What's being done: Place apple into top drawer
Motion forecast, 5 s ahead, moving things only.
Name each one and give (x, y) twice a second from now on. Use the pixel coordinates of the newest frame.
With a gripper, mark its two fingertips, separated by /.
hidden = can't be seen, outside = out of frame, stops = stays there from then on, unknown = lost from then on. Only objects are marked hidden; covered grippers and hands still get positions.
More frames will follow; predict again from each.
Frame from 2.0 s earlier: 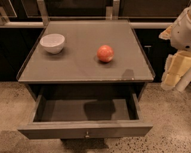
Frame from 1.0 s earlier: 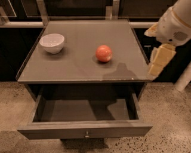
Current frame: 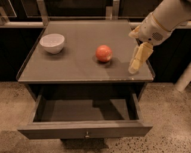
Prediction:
red apple: (104, 54) (104, 54) (104, 54) (104, 54) (104, 53) (103, 52) (102, 49) (102, 49) (102, 48) (116, 45) (132, 48)
robot gripper: (132, 72)/(129, 35) (126, 67)/(128, 31) (118, 61)/(122, 27) (111, 62)/(117, 33) (106, 63)/(111, 36) (102, 62)/(106, 38) (99, 59)/(102, 43) (98, 58)/(102, 42) (99, 57)/(102, 42) (112, 55)/(117, 38) (127, 61)/(135, 40)

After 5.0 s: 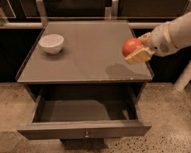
red apple: (132, 48) (140, 68) (140, 79) (135, 87) (130, 94) (124, 97) (122, 100) (122, 103) (122, 104) (122, 105) (121, 106)
robot gripper: (127, 61)/(135, 40) (133, 80)/(142, 60) (131, 90)/(141, 71) (126, 97)/(136, 79) (121, 103)/(131, 87) (116, 106)/(126, 91) (113, 108)/(123, 95) (113, 109)/(123, 98) (113, 111)/(123, 99) (114, 112)/(123, 101) (113, 113)/(123, 102)

